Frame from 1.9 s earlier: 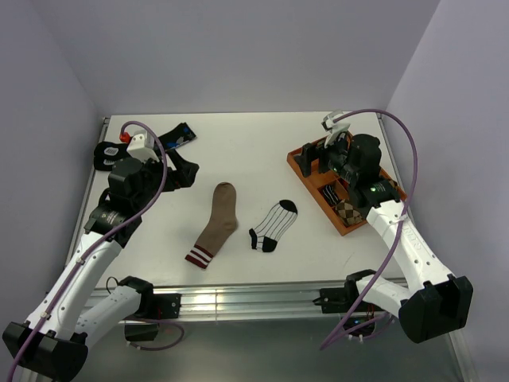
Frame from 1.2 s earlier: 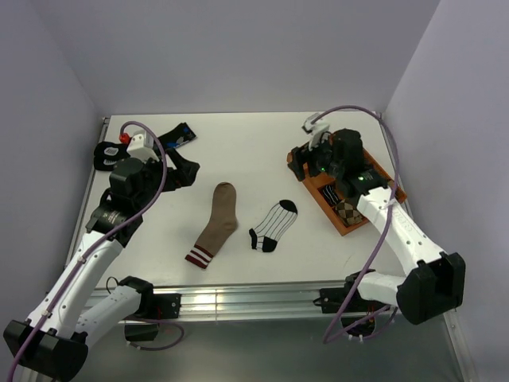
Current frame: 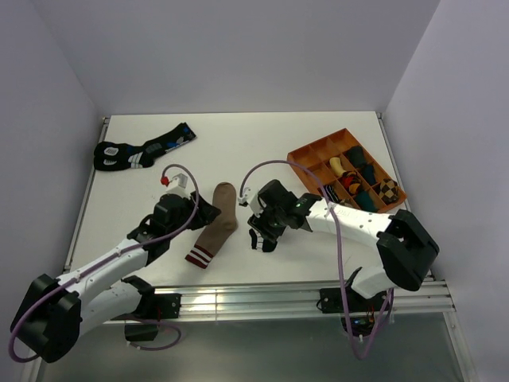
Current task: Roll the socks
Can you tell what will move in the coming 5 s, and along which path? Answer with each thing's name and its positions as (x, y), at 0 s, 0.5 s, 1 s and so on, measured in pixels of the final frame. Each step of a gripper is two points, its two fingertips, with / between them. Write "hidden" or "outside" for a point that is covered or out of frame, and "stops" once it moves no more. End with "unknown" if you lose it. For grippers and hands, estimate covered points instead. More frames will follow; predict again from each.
brown sock with striped cuff: (215, 226) (215, 226) (213, 217) (204, 212) (197, 208) stops
white sock with black stripes: (274, 226) (274, 226) (274, 226) (263, 220) (255, 216) stops
robot's left gripper: (211, 213)/(219, 210) (215, 229)/(220, 226) (213, 221)/(218, 218) (194, 213)/(200, 209) (192, 210)/(197, 206) (191, 206)/(196, 202) (188, 200)/(194, 196) (180, 184)/(186, 179) stops
robot's right gripper: (263, 237)/(269, 227) (264, 240)/(269, 230) (261, 241)/(266, 231) (251, 236)/(255, 227) (241, 229)/(245, 220) (242, 226)/(246, 217) (239, 218)/(244, 208) (235, 230)/(239, 221) (234, 236)/(238, 228) (235, 238)/(238, 229) (234, 234)/(234, 233)

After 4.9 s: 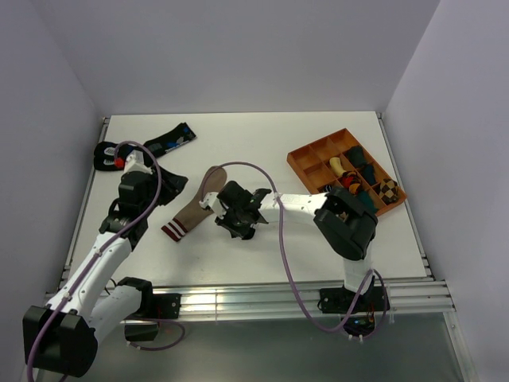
robot's left gripper: (178, 184)/(185, 178) (181, 192)/(188, 187) (196, 211)/(201, 208) (217, 216)/(221, 216) (236, 224)/(239, 225) (244, 225)/(245, 226) (245, 231)/(245, 231) (246, 233)/(246, 233) (245, 233)/(247, 234) (244, 233)/(248, 234) (247, 233)/(251, 234)
robot's right gripper: (234, 235)/(236, 232) (234, 236)/(234, 236) (246, 240)/(246, 240) (244, 240)/(244, 240) (246, 241)/(246, 241) (247, 240)/(247, 240) (248, 238)/(248, 238) stops

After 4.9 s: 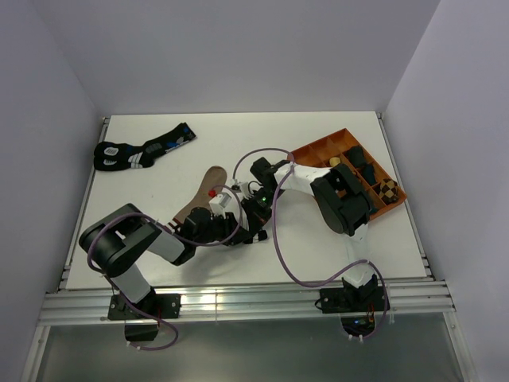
robot's right gripper: (251, 235)/(251, 235) (252, 235)/(252, 235) (251, 232)/(254, 229) (255, 221)/(259, 217) (263, 211)/(266, 208) (269, 209)/(271, 206) (259, 233)/(260, 228) (257, 231)/(257, 226) (253, 240)/(253, 234) (252, 247)/(251, 242) (250, 244)/(249, 239)

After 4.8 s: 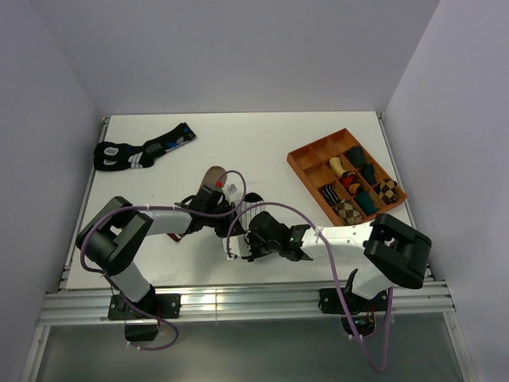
white sock with black stripes: (251, 219) (251, 219) (249, 221) (245, 224) stops
robot's right gripper: (250, 245)/(249, 240) (250, 244)/(249, 239) (250, 244)/(249, 237) (251, 242)/(250, 238) (254, 238)/(254, 236) (253, 240)/(253, 238) (250, 240)/(251, 238) (250, 240)/(251, 239) (251, 242)/(252, 240) (253, 242)/(253, 240) (255, 228)/(257, 220)

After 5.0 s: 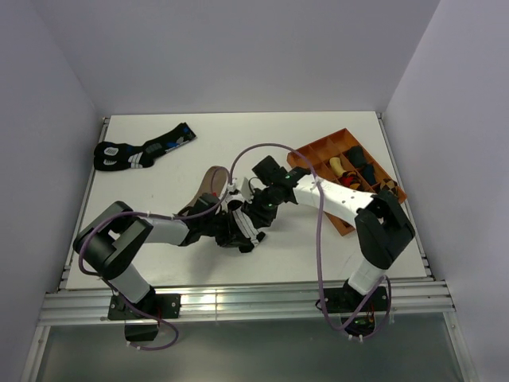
white sock with black stripes: (245, 225) (242, 226) (239, 226) (239, 227) (238, 227) (237, 227) (234, 228) (232, 228) (232, 229) (233, 229) (236, 228)
robot's left gripper: (248, 244)/(248, 244) (244, 244)/(244, 244) (239, 245)/(239, 245) (238, 245)/(238, 245) (237, 246)/(237, 246) (235, 247)/(236, 247) (232, 249)/(235, 247) (231, 237)/(235, 235) (220, 235)/(224, 232) (221, 234)/(226, 233) (227, 238)/(233, 239)
robot's right gripper: (255, 227)/(257, 219) (268, 232)/(269, 225) (264, 247)/(263, 239) (248, 251)/(246, 243) (242, 254)/(240, 247) (239, 251)/(237, 243) (238, 249)/(237, 245) (241, 252)/(240, 250) (238, 246)/(238, 244) stops

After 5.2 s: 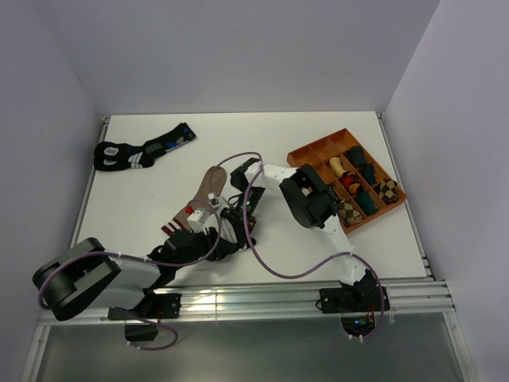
robot's left gripper: (228, 243)/(235, 245) (233, 243)/(237, 244) (239, 243)/(239, 243) (242, 242)/(242, 242) (240, 242)/(240, 242) (236, 242)/(236, 242) (238, 242)/(238, 242) (239, 242)/(239, 242) (238, 241)/(238, 241) (234, 244)/(236, 242) (225, 239)/(229, 236)
robot's right gripper: (241, 247)/(241, 247) (241, 247)/(241, 247) (243, 247)/(244, 245) (242, 238)/(245, 233) (251, 225)/(254, 219) (259, 218)/(262, 210) (253, 242)/(253, 231) (248, 249)/(247, 237) (243, 250)/(242, 240) (239, 246)/(239, 243) (238, 241)/(238, 239)

